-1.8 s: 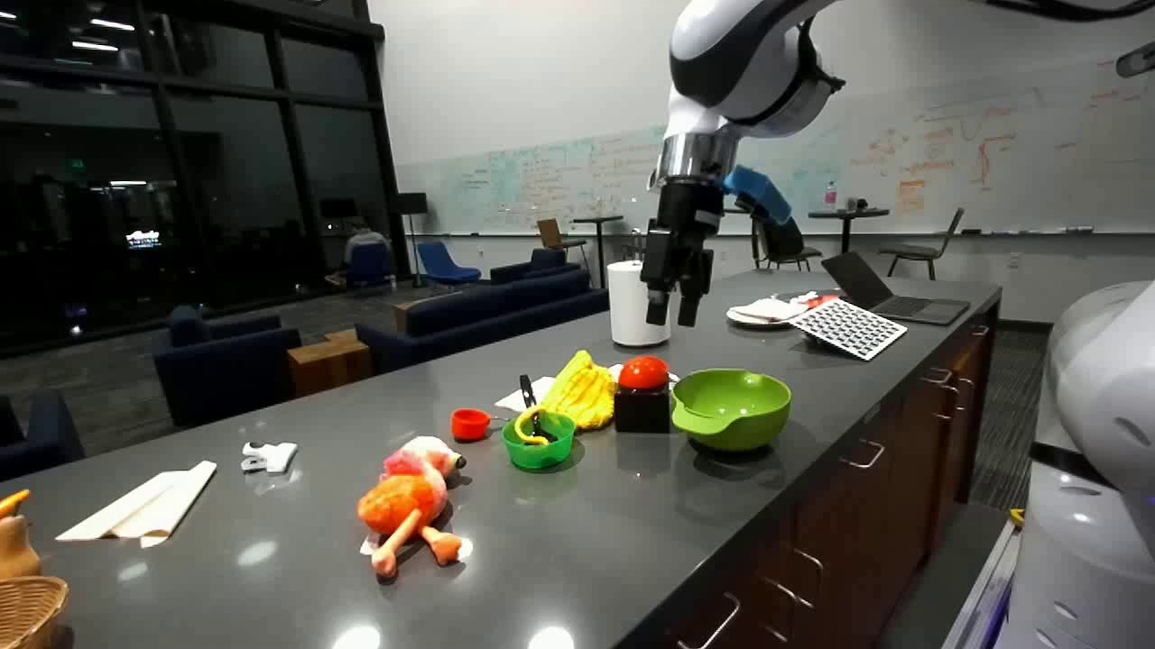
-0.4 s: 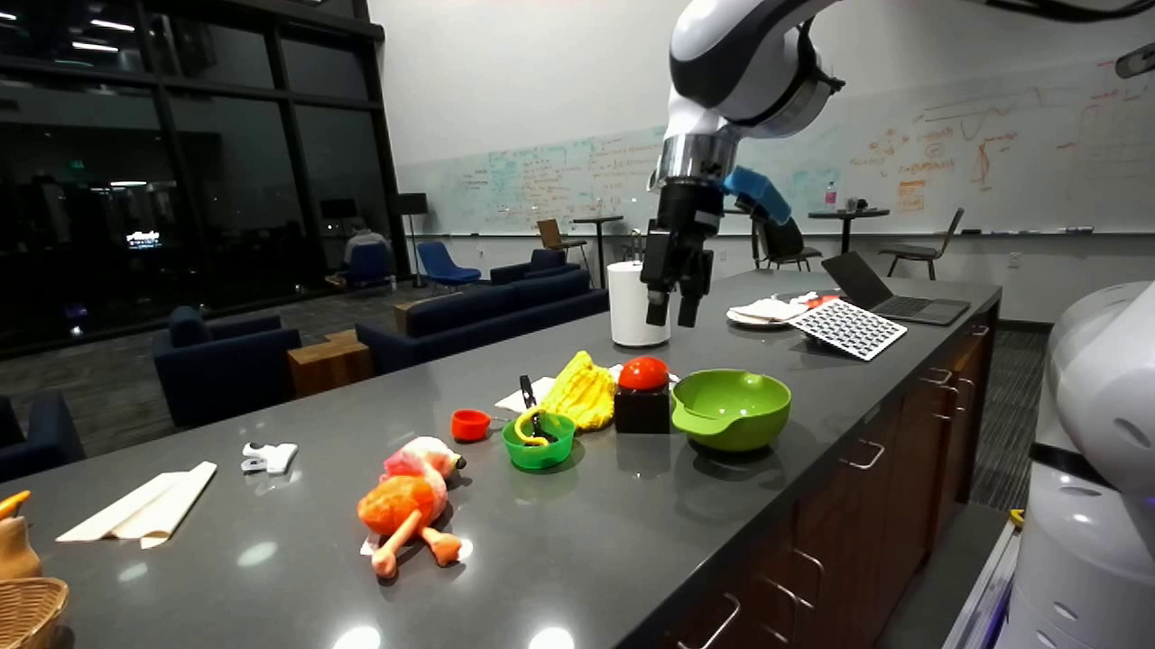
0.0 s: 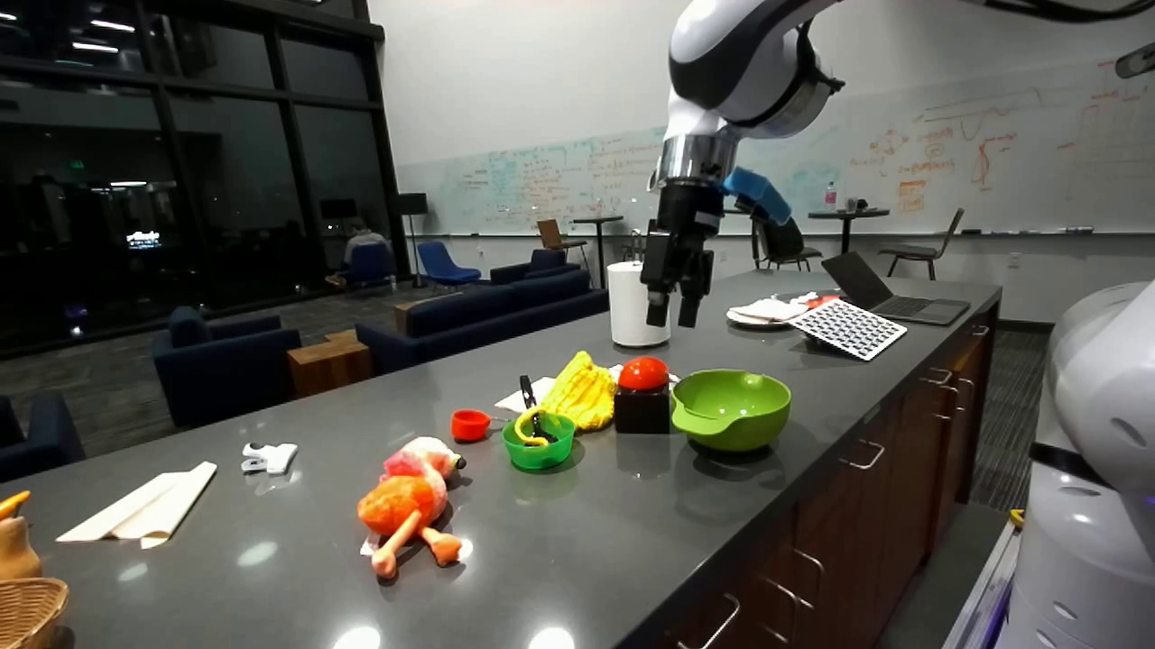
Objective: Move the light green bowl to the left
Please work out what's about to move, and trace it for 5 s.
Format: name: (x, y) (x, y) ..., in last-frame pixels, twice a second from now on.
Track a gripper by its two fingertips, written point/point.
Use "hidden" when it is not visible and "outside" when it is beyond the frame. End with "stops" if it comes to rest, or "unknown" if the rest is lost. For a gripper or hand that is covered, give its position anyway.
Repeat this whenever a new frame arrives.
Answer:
gripper: (685, 328)/(657, 327) (699, 330)/(664, 340) (712, 348)/(675, 363) (713, 354)/(676, 368) (715, 365)/(675, 375) (693, 375)/(654, 386) (683, 395)/(644, 407) (687, 403)/(648, 415) (693, 404)/(656, 415) (685, 416)/(670, 421) (686, 417)/(677, 420)

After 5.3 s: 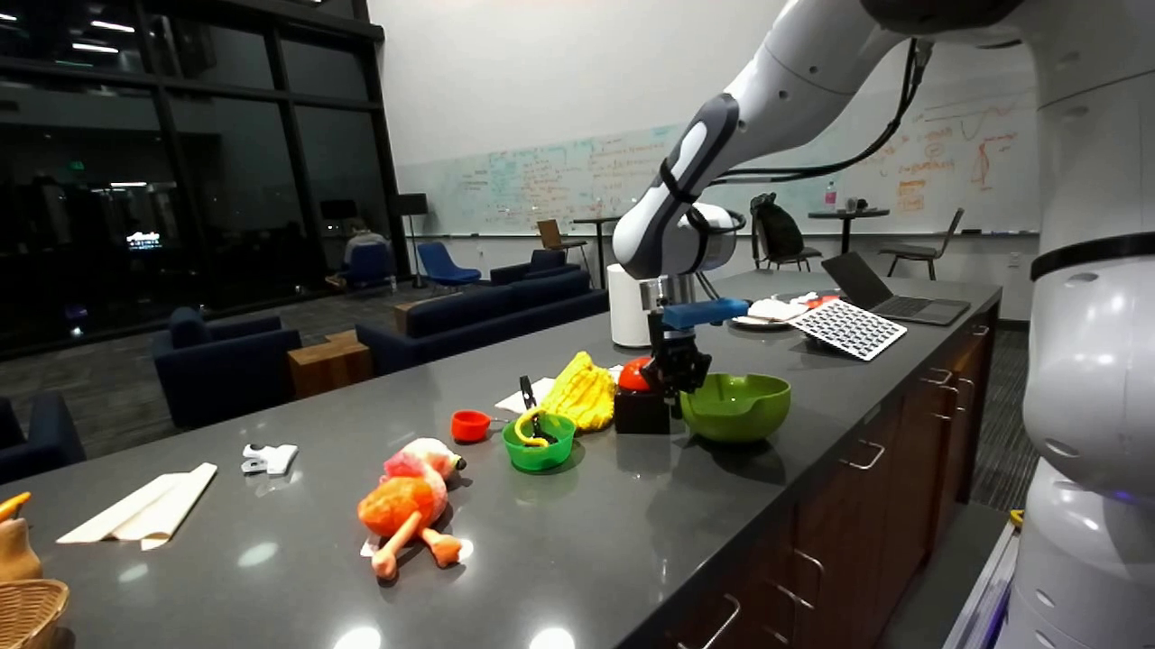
light green bowl: (734, 407) (736, 405) (731, 393) (721, 374) (693, 369) (657, 394) (622, 419) (591, 448) (570, 469) (551, 482) (538, 494)
gripper: (686, 417)/(679, 419) (688, 412)/(682, 414) (685, 399)/(682, 400) (682, 384)/(679, 385) (642, 364)/(639, 366) (606, 391)/(603, 393) (591, 429)/(589, 432) (581, 466)/(581, 469) (572, 489)/(572, 491) (554, 499)/(554, 501) (545, 508)/(546, 510)

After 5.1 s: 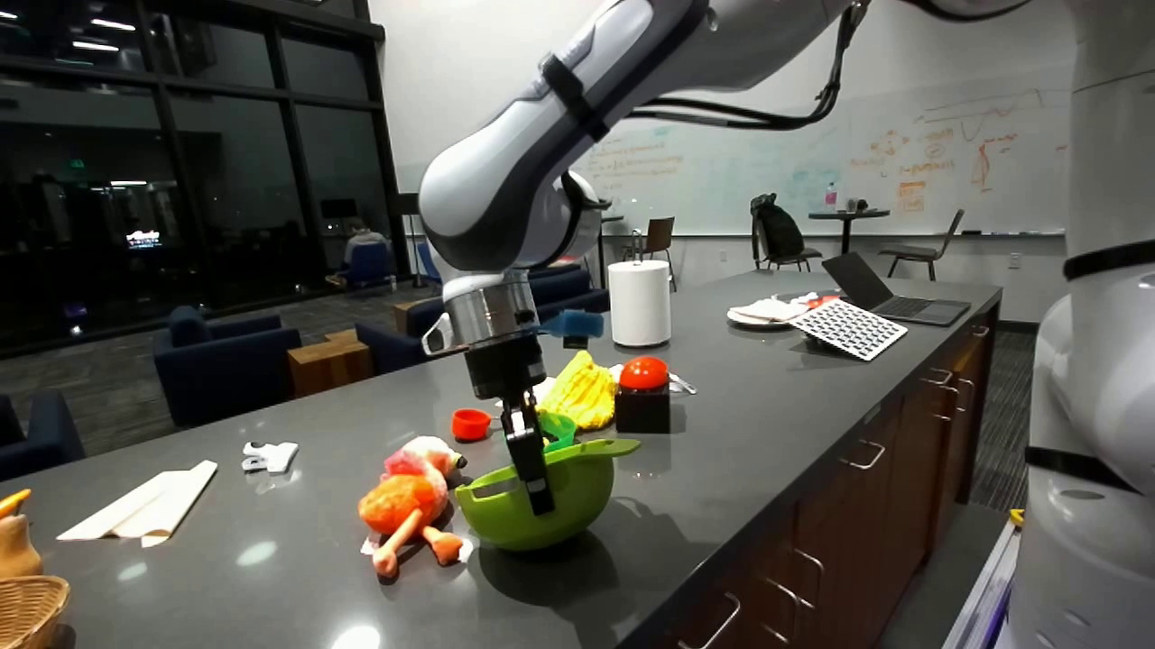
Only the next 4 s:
light green bowl: (536, 496) (538, 497) (545, 505) (543, 514) stops
gripper: (545, 508)/(545, 510) (543, 503)/(543, 505) (537, 484)/(536, 494) (533, 458)/(527, 473) (534, 444)/(524, 459) (545, 392)/(525, 412) (595, 354)/(571, 381) (631, 319)/(594, 338) (655, 288)/(614, 303)

